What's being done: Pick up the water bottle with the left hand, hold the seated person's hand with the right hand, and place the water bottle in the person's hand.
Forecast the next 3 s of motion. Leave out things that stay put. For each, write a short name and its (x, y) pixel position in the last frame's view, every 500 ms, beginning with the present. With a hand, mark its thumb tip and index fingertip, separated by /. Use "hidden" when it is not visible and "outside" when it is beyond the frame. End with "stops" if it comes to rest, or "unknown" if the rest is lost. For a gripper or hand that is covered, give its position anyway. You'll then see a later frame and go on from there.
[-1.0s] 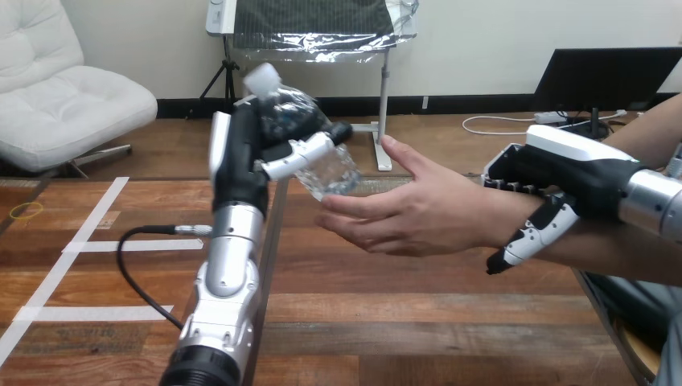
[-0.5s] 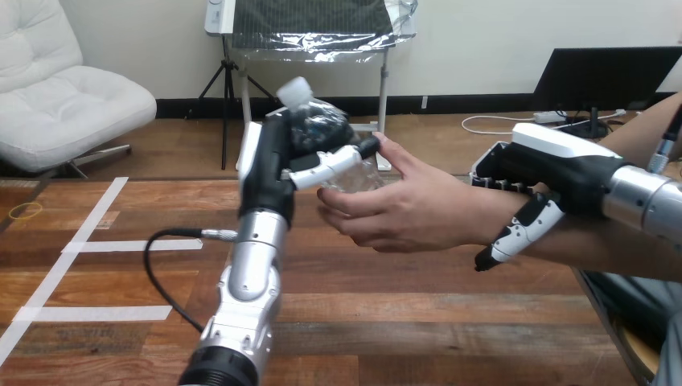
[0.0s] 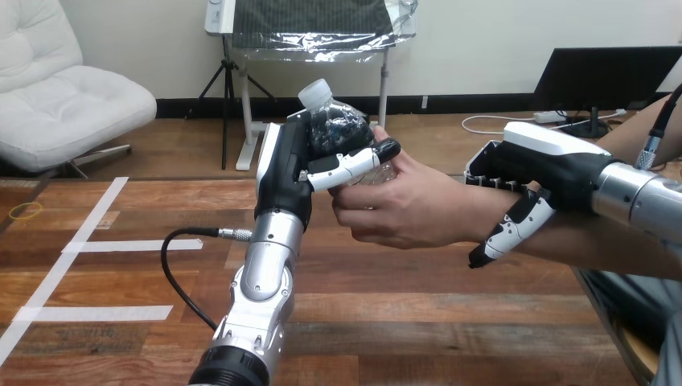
clear plastic water bottle: (347, 148) (353, 143) (358, 141) (363, 140) (371, 140) (378, 141) (386, 142)
left robot hand: (396, 147)/(368, 130) (403, 142)/(373, 126) (409, 142)/(378, 125) (414, 142)/(384, 124) (415, 128)/(390, 108) (414, 112)/(397, 87) (413, 95)/(404, 67)
right robot hand: (472, 263)/(469, 181) (471, 263)/(468, 181) (472, 265)/(469, 182) (474, 266)/(471, 183) (470, 260)/(469, 185) (465, 251)/(466, 187) (459, 242)/(464, 189)
human hand: (376, 127)/(331, 189) (379, 124)/(337, 184) (385, 123)/(342, 184) (391, 123)/(346, 183) (398, 124)/(351, 181) (405, 127)/(356, 178) (412, 129)/(360, 176)

